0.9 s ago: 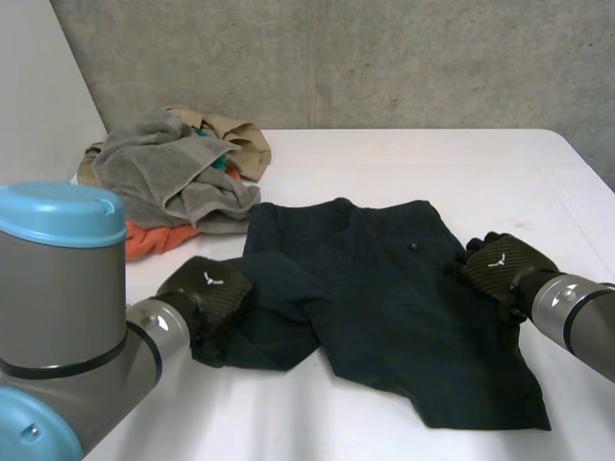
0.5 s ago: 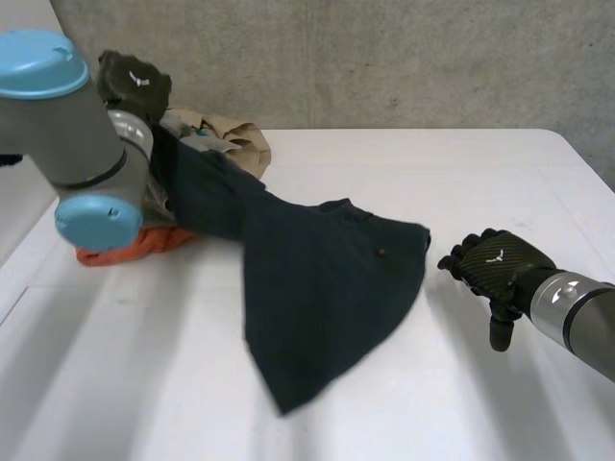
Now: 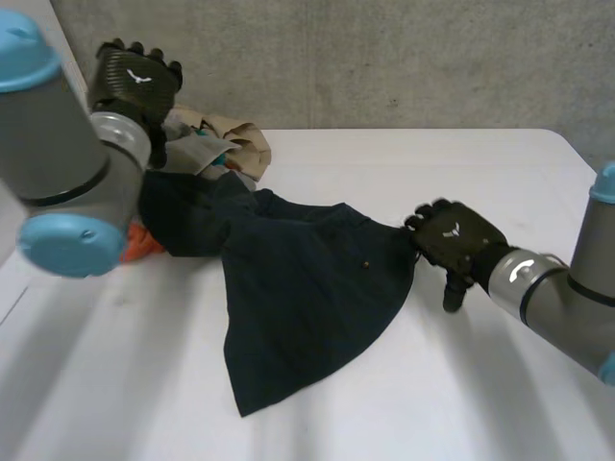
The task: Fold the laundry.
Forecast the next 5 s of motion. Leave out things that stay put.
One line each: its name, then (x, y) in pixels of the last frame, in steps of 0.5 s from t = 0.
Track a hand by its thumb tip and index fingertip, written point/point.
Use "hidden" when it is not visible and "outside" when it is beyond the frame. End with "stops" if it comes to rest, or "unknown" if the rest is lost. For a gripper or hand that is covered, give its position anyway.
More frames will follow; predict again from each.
dark navy shorts: (294, 277) (296, 277) (298, 278) (293, 275) (280, 261) (303, 207) (342, 211) (350, 258) (349, 271) (346, 268) (356, 276)
left robot hand: (159, 163)/(176, 71) (205, 263)/(225, 192) (252, 362)/(275, 312) (258, 355)/(280, 321) (236, 302)/(256, 269) (217, 185)/(230, 151) (200, 78)/(209, 50) (217, 101)/(215, 24) (241, 301)/(257, 228) (258, 409)/(283, 361) (256, 372)/(274, 342)
right robot hand: (451, 306)/(407, 225) (450, 281)/(419, 229) (450, 256)/(430, 233) (474, 282)/(446, 243) (431, 295)/(410, 261) (484, 176)/(467, 148) (507, 72)/(491, 47) (455, 127)/(445, 55) (470, 255)/(444, 191) (487, 325)/(455, 286) (500, 330)/(477, 305)

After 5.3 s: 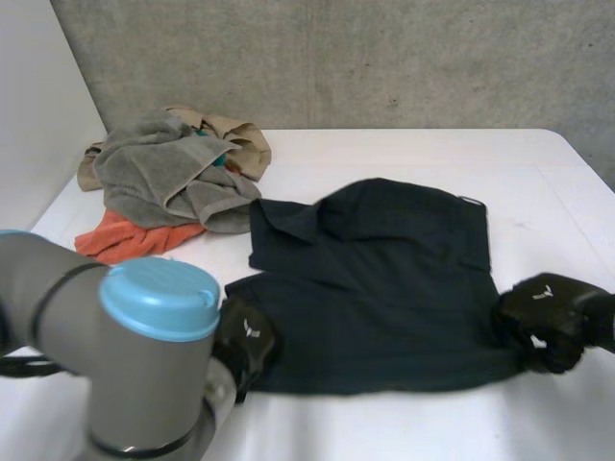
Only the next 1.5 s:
dark navy shorts: (373, 298) (394, 284) (363, 86) (375, 249)
left robot hand: (244, 392)/(267, 361) (269, 280)/(288, 252) (208, 13)/(219, 2) (242, 332)/(265, 303)
right robot hand: (530, 363)/(505, 338) (511, 296)/(490, 273) (540, 54)/(529, 29) (519, 303)/(496, 279)

